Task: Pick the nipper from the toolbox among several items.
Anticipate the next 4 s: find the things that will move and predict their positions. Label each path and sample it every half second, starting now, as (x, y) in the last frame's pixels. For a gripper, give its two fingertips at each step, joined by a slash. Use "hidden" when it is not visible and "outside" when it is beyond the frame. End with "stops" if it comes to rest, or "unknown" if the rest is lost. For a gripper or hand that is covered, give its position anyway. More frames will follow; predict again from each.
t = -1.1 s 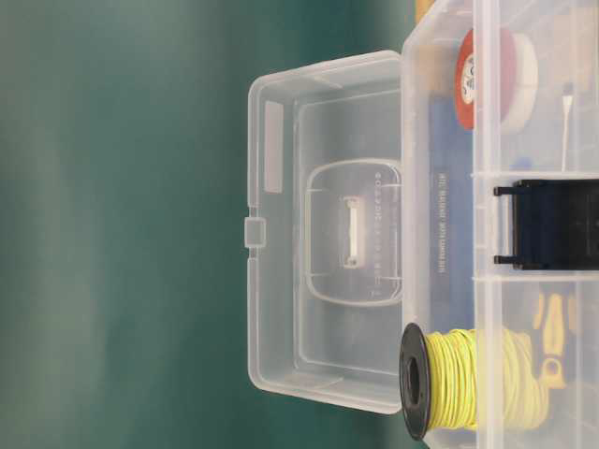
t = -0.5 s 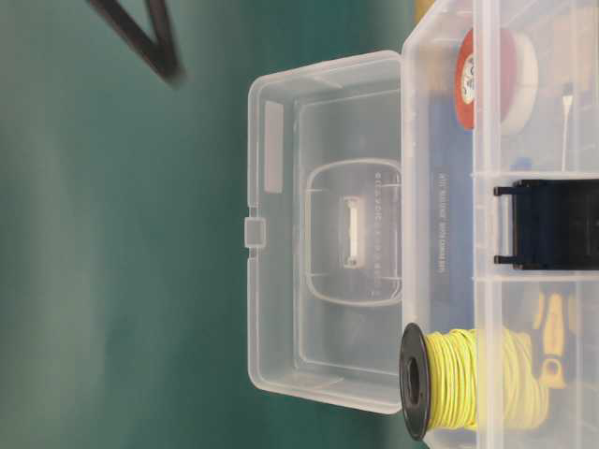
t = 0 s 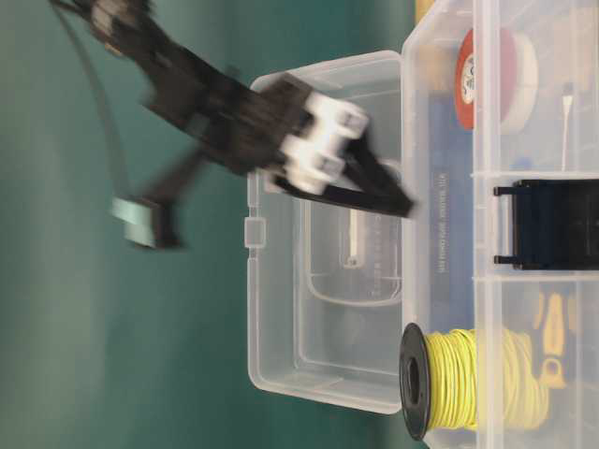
blue-handled nipper: (527, 223) (527, 223) (447, 233) (433, 222) (500, 191) hidden hidden hidden hidden
black robot gripper: (415, 210)/(406, 215) (514, 217)/(500, 221) (449, 220)/(439, 223) (428, 190)/(416, 197) (488, 140)/(469, 154) outside (537, 138)/(477, 169) outside outside

